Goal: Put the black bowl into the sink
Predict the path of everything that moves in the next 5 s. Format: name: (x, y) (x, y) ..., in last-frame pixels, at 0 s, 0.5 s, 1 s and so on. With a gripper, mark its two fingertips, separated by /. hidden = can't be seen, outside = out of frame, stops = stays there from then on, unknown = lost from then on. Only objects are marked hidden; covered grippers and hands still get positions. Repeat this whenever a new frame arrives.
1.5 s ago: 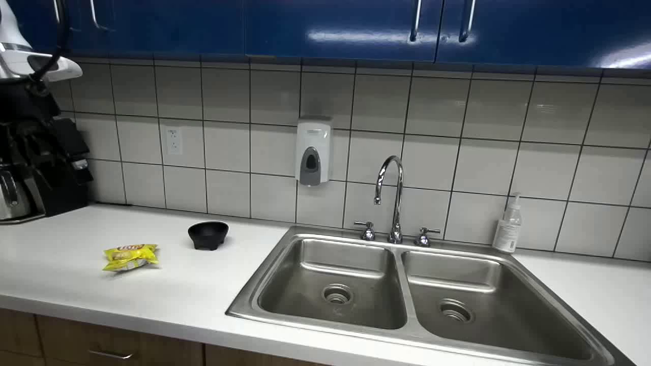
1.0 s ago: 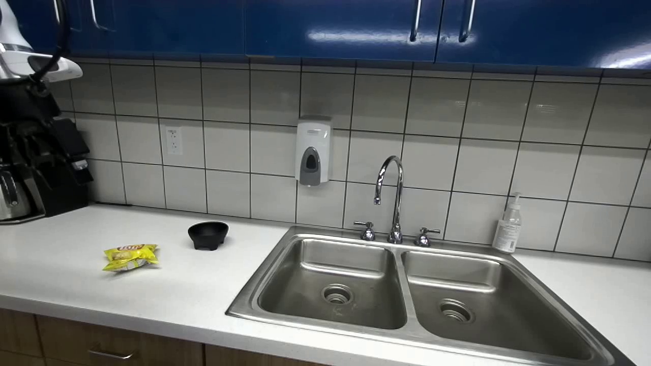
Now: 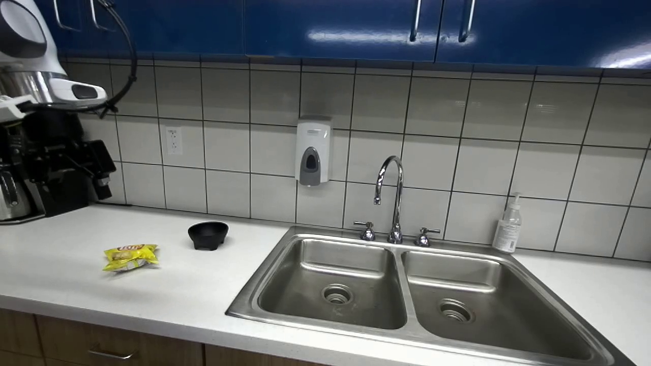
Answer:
gripper: (107, 197)/(65, 202) (134, 199)/(91, 206) (150, 201)/(109, 209) (168, 208)/(130, 215) (179, 215)/(143, 221) (189, 221)/(156, 226) (198, 222)/(166, 227) (201, 224)/(171, 230) (206, 227)/(176, 232) (205, 231)/(185, 234) (197, 232)/(194, 232)

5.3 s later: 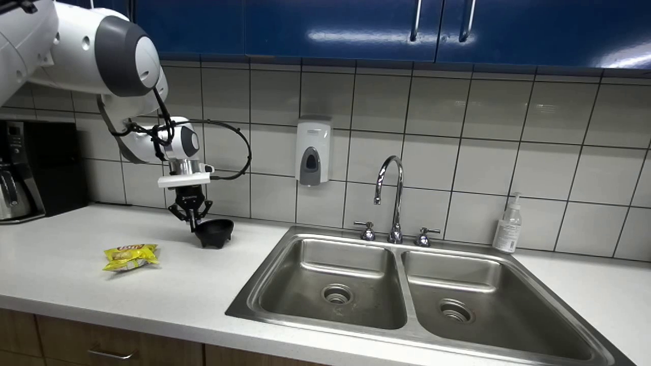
black bowl: (215, 233) (208, 220) (210, 209) (224, 208) (247, 216) (272, 228) (292, 242) (300, 259) (304, 276) (312, 279) (319, 290)
gripper: (197, 231)/(194, 232) (193, 223)/(191, 224) (189, 206)/(186, 207) (207, 206)/(204, 206) (226, 213)/(224, 213) (254, 223)/(252, 223) (274, 237)/(272, 237) (282, 252)/(279, 251) (286, 267)/(284, 267) (295, 271)/(292, 270) (302, 281)/(300, 281)

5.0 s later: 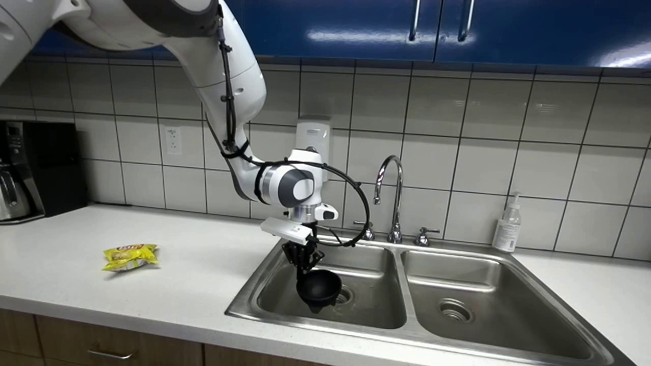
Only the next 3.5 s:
black bowl: (319, 290) (319, 301) (318, 307) stops
gripper: (302, 281)/(300, 281) (303, 295)/(301, 294) (302, 301)/(300, 300) (304, 304)/(295, 300) (313, 298)/(291, 289) (320, 279)/(296, 269) (304, 259)/(279, 251) (271, 240)/(244, 232)

